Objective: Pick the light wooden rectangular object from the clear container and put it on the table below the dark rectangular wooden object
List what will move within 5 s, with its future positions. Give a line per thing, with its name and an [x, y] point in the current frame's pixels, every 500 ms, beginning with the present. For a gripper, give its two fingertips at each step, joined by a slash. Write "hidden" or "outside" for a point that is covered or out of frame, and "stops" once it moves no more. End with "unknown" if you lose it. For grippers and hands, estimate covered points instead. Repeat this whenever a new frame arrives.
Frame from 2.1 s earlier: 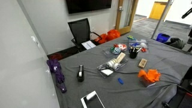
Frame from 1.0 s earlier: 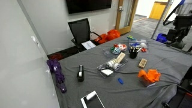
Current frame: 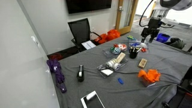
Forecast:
gripper: [150, 42]/[143, 42] [149, 42]/[142, 42] [141, 46]/[134, 45] [135, 48]/[128, 47] [130, 49]/[125, 49] [129, 51]/[125, 51] [129, 51]/[124, 51] [128, 53]/[124, 53] [128, 55]/[123, 54] [127, 55]/[122, 54] [125, 56]/[121, 55]

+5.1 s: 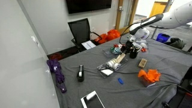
light wooden block: [120, 58] [120, 58] [120, 57] [121, 56] [123, 54] [130, 53] [139, 52] [146, 54] [152, 56] [152, 60] [151, 62]
gripper: [124, 56]/[121, 55] [122, 55]/[121, 55] [122, 54]/[121, 54] [123, 53]/[122, 53] [125, 51]/[124, 50] [130, 49]/[129, 48] [141, 49]/[140, 48] [148, 49]/[148, 49] [152, 52]/[153, 51] [154, 56]/[154, 56] [152, 59]/[152, 58]

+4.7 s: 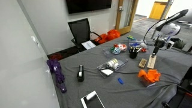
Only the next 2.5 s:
gripper: [153, 58]/[153, 57] [152, 59]/[152, 58] [152, 59]/[153, 57] [153, 57]/[153, 55] [150, 54]/[150, 54] [148, 50]/[147, 52]

